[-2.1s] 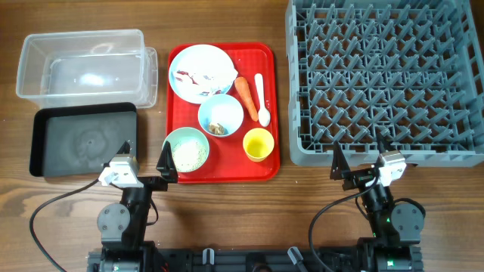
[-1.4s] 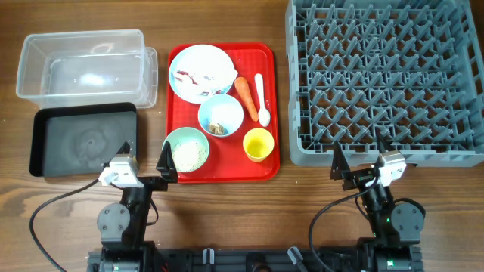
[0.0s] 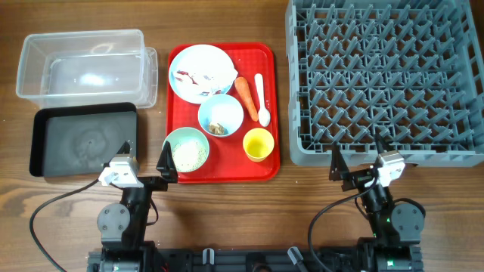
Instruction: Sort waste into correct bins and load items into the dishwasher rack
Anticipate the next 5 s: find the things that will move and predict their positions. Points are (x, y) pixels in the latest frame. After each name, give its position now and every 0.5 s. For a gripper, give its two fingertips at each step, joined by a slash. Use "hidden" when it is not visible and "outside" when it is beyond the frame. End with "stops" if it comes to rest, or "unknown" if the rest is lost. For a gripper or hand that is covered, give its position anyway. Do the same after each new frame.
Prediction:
crumpled white napkin: (209, 75) (209, 75) (209, 75) (209, 76) (207, 76) (158, 65) (117, 71) stops
red and white wrapper: (194, 81) (194, 81) (194, 81) (196, 82) (201, 84) (158, 74) (114, 86) (116, 90) stops
robot's left gripper: (128, 144)/(166, 143) (112, 127)/(155, 128) (153, 50)/(192, 43) (194, 87)/(224, 72) (200, 85)/(200, 85) (100, 37)/(100, 37) (85, 76)/(116, 54) (61, 57)/(82, 40) (147, 84)/(177, 77) (188, 110)/(219, 105) (193, 99)/(225, 93)
robot's right gripper: (334, 144)/(373, 135) (337, 140)/(382, 115) (336, 92)/(376, 78) (324, 108)/(358, 102) (324, 107)/(358, 102) (324, 106)/(358, 100) (322, 105)/(356, 99) (322, 105)/(355, 99) (320, 100)/(352, 98) stops

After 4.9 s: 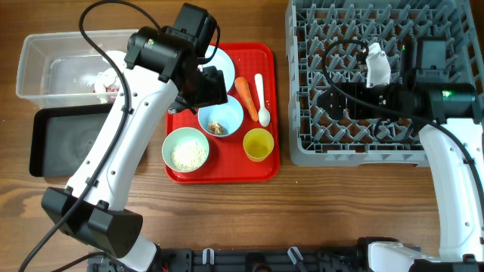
light blue bowl: (221, 116) (221, 116) hidden hidden hidden (110, 127) (110, 115) (141, 102) (200, 110) (215, 116) (222, 118)
brown food scrap: (217, 128) (217, 128) hidden hidden hidden (104, 140) (97, 145) (92, 148) stops
robot's left gripper: (190, 104)/(221, 98) (213, 105)/(241, 103) (238, 118)/(254, 122) (239, 108)/(239, 108) (139, 118)/(139, 117) (115, 113)/(115, 113) (83, 107)/(83, 107) (120, 95)/(120, 95) (226, 108)/(226, 108) (226, 117)/(247, 121) (205, 132)/(230, 131)

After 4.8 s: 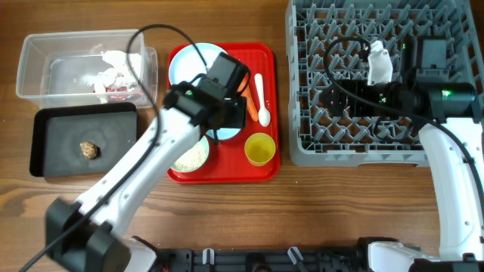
mint green bowl: (185, 150) (185, 150) (185, 150) (186, 153) (184, 152) (156, 141) (120, 136) (113, 125) (106, 120) (101, 117) (101, 117)
white rice: (188, 155) (188, 155) (188, 155) (188, 158) (186, 157) (155, 147) (117, 149) (113, 149) (109, 149) stops
robot's left gripper: (214, 113)/(240, 115) (201, 148)/(227, 147) (206, 153)/(230, 156) (204, 159)/(215, 161) (207, 161)/(207, 161) (167, 129)/(168, 129) (125, 124)/(125, 124) (100, 114)/(100, 114) (93, 109)/(93, 109) stops

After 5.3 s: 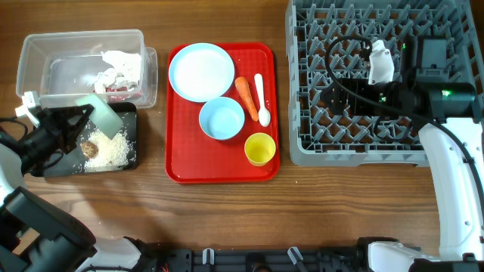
mint green bowl: (101, 116) (105, 119) (108, 120) (108, 127) (111, 131) (157, 142) (181, 153) (188, 156) stops
yellow cup: (259, 149) (259, 149) (259, 149) (259, 149) (259, 149) (259, 149) (259, 149) (259, 149) (259, 149) (259, 149) (256, 129)
robot's left gripper: (92, 107)/(92, 107) (92, 108)/(92, 108) (94, 109)/(94, 109) (97, 115)/(97, 115) (106, 120)/(106, 120) (174, 132)/(174, 132) (207, 150)/(207, 150) (214, 152)/(214, 152) (207, 152)/(221, 153) (231, 135)/(255, 141) (246, 147)/(246, 147)

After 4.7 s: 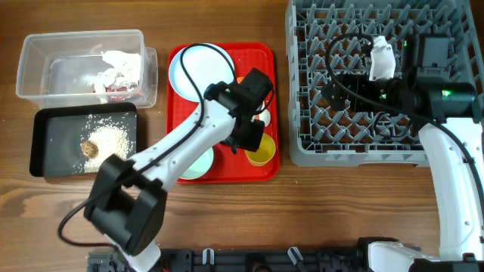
yellow cup: (259, 149) (253, 116) (260, 87) (285, 70) (326, 104) (342, 133) (340, 137) (338, 136) (336, 136) (336, 136) hidden
robot's left gripper: (239, 143)/(253, 146) (241, 117)/(241, 117) (251, 77)/(251, 77) (253, 80)/(255, 78) (207, 89)/(221, 88) (212, 92)/(227, 91) (213, 92)/(227, 91) (190, 116)/(212, 114) (212, 117)/(231, 118) (192, 100)/(207, 95) (145, 92)/(159, 83)
robot's right gripper: (323, 91)/(357, 91) (312, 90)/(341, 88) (258, 97)/(264, 75) (264, 84)/(272, 69) (338, 115)/(364, 120) (333, 127)/(358, 132) (322, 119)/(358, 125) (261, 84)/(295, 82) (259, 84)/(292, 84) (258, 84)/(287, 87) (233, 122)/(247, 122)

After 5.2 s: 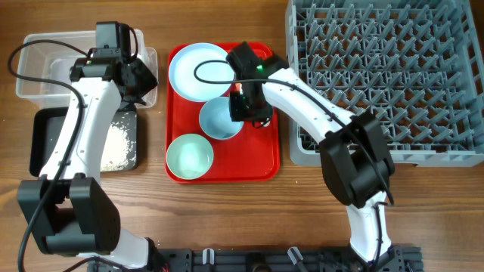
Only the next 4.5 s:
light blue bowl: (222, 118) (298, 54) (355, 6) (340, 18) (325, 31) (312, 42) stops
mint green bowl: (190, 156) (190, 156) (190, 156) (190, 156) (190, 156) (191, 156) (223, 133) (334, 52) (325, 72) (317, 92)
robot's left gripper: (134, 94)/(149, 82) (127, 103)/(157, 79) stops
robot's right gripper: (237, 122)/(249, 122) (318, 40)/(318, 40) (361, 3)/(361, 3) (335, 27)/(335, 27) (257, 54)/(283, 38) (201, 155)/(218, 153) (231, 135)/(231, 135) (359, 58)/(360, 58) (319, 80)/(322, 77) (217, 116)/(246, 87)

